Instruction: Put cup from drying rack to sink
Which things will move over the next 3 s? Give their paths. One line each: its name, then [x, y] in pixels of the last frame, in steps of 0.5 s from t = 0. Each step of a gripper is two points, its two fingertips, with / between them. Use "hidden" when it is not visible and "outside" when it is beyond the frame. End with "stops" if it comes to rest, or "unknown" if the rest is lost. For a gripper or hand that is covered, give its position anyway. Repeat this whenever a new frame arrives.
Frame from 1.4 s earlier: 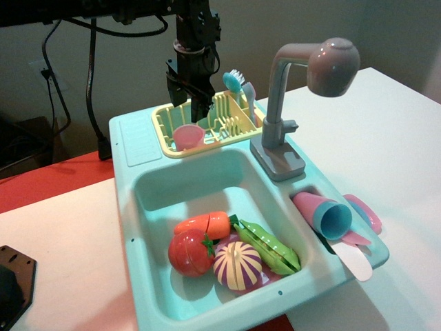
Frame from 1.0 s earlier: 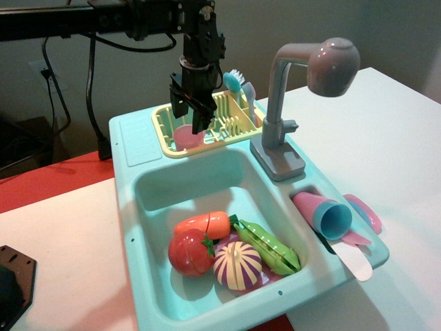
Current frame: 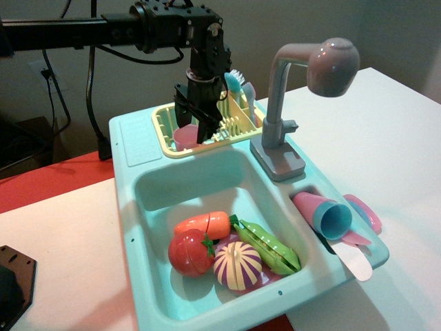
small pink cup: [188, 139] [188, 137] [188, 134] [190, 114] [196, 80] [211, 126] [208, 163]
black robot gripper: [182, 127]/[201, 143] [185, 130]/[199, 142] [189, 133]/[197, 142] [192, 115]/[198, 123] [197, 80]/[203, 88] [211, 127]/[216, 135] [205, 165]/[210, 174]

